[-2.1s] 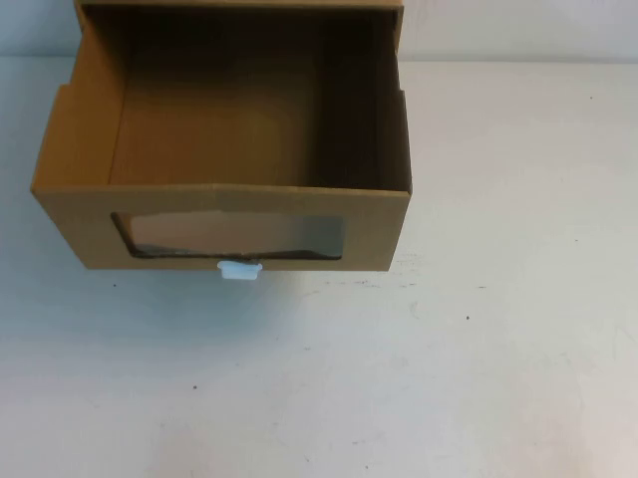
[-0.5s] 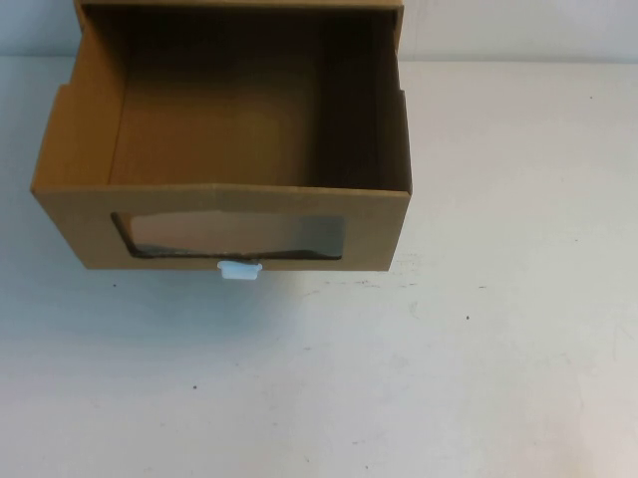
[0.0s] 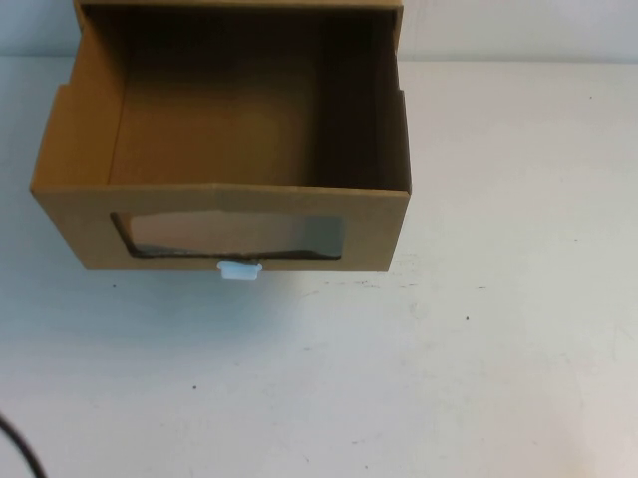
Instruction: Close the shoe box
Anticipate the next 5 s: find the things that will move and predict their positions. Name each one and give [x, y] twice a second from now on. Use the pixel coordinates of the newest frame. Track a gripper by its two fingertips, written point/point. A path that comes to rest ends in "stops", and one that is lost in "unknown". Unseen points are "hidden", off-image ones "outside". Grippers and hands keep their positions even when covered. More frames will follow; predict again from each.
brown cardboard shoe box drawer: [227, 139] [227, 139] [227, 139] [228, 140] [228, 140] [228, 140] [228, 140] [229, 141] [231, 138] [234, 115] [235, 105]
right gripper: outside outside outside outside outside outside [483, 270]/[481, 250] [270, 293]/[262, 270] [210, 228]/[203, 208] [224, 174]/[218, 155] [219, 144]/[213, 127]

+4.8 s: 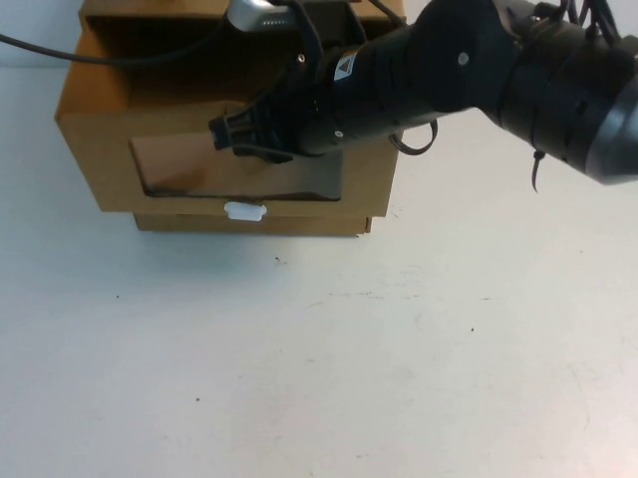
brown cardboard shoe box drawer: [234, 106] [237, 103] [236, 102] [234, 94] [234, 90] [234, 86] [234, 83] [235, 78] [237, 72] [240, 65] [242, 60]
right gripper: [218, 143]/[212, 125] [219, 146]/[213, 129] [238, 147]/[230, 132] [320, 152]/[309, 134] [324, 147]/[315, 128] [306, 140]/[298, 120] [288, 132]/[281, 113] [302, 103]/[296, 84] [308, 71]/[303, 52] [296, 46]/[292, 27] [296, 24]/[292, 7]

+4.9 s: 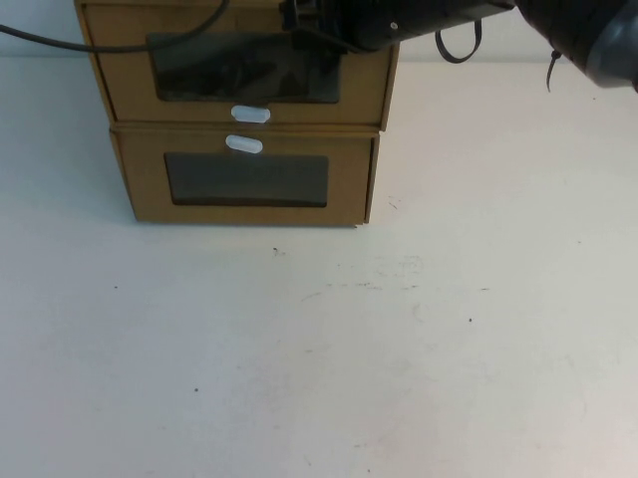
right gripper: [286, 25]/[282, 7] [335, 22]/[329, 5] [374, 19]/[367, 4] outside outside outside outside outside outside outside outside

